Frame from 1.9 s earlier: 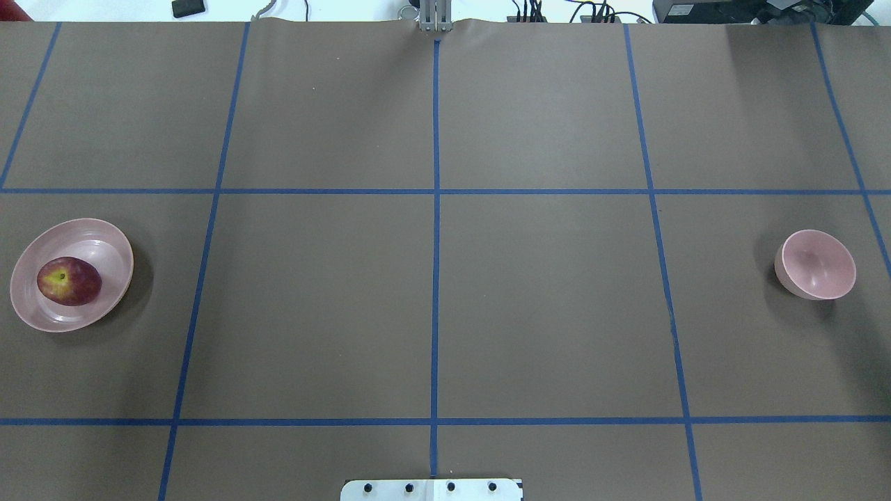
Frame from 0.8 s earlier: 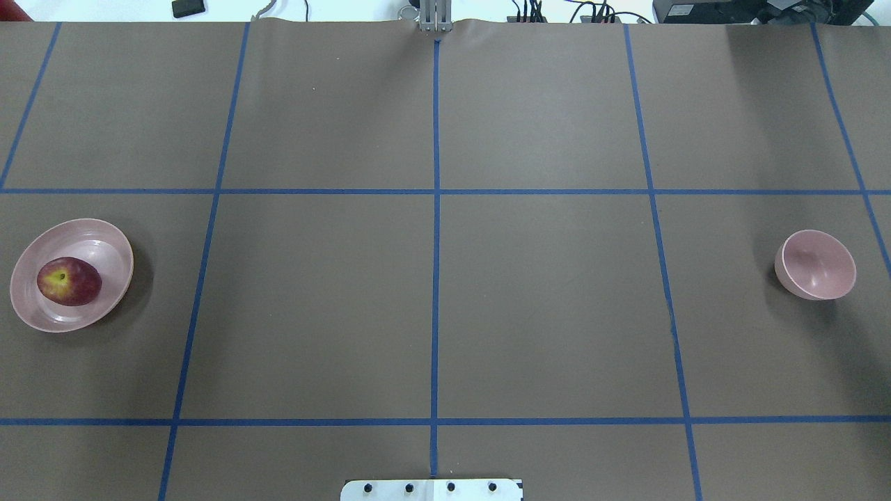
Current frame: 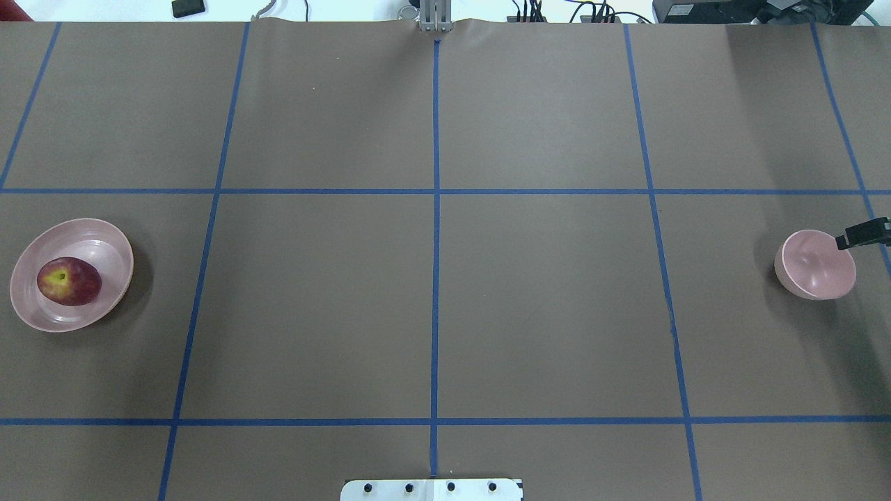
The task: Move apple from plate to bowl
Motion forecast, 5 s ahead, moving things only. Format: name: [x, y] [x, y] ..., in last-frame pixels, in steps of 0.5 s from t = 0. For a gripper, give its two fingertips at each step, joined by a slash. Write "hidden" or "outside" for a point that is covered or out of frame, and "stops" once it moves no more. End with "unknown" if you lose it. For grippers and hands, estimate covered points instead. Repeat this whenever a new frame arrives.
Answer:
small pink bowl: [814, 264] [814, 264] [813, 264] [759, 226] [659, 229] [548, 246] [445, 262] [433, 269] stops
robot's right gripper: [845, 248]/[890, 244] [831, 263]/[872, 259] [842, 267]/[852, 266] [803, 242]/[804, 242] [680, 204]/[682, 204] [554, 228]/[557, 229] [483, 271]/[485, 271] [470, 279]/[472, 279] [470, 278]/[472, 278] [467, 277]/[471, 278] [453, 247]/[499, 255]

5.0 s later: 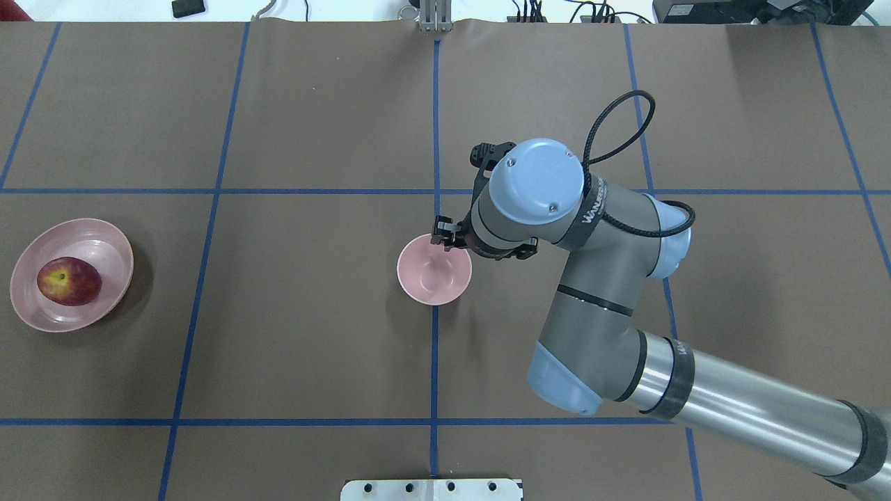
red apple: [68, 281] [68, 281] [68, 281] [68, 281] [68, 281] [68, 281] [68, 281] [66, 281] [63, 280] [69, 277] [150, 252]
robot's left gripper: outside outside outside outside/[41, 181] [25, 220]/[77, 238] [34, 247]/[84, 265] [37, 259]/[86, 276] [43, 266]/[90, 283] [58, 267]/[100, 282] [68, 266]/[105, 279] [125, 216]/[170, 225]
robot's right gripper: [452, 249]/[497, 257] [556, 167]/[615, 168] [749, 138]/[806, 127] outside outside stops

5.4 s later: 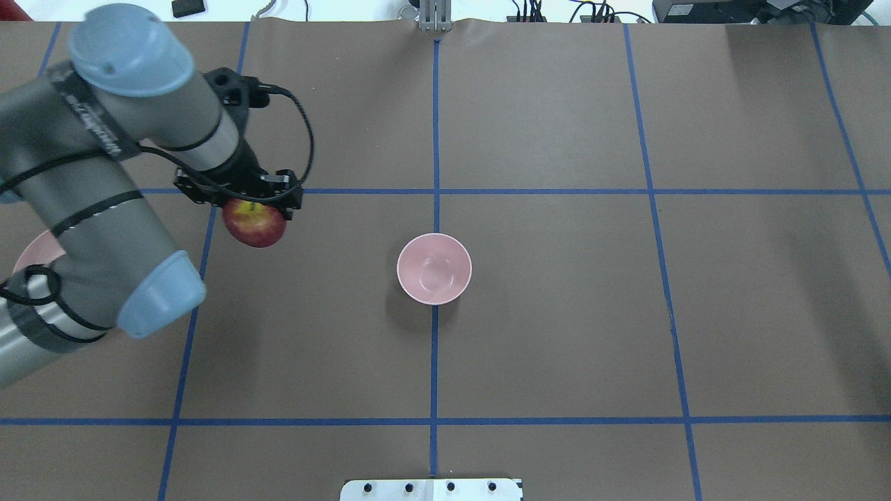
red apple: [255, 220] [407, 233] [427, 251] [431, 265] [431, 272] [434, 277] [434, 273] stops
robot's left gripper: [247, 212]/[297, 215] [386, 226]/[434, 224] [422, 251]/[466, 248] [408, 260]/[453, 257] [410, 267]/[454, 264] [412, 270]/[456, 269] [412, 267]/[465, 265] [373, 237]/[430, 237] [202, 179]/[261, 193] outside/[13, 152] outside

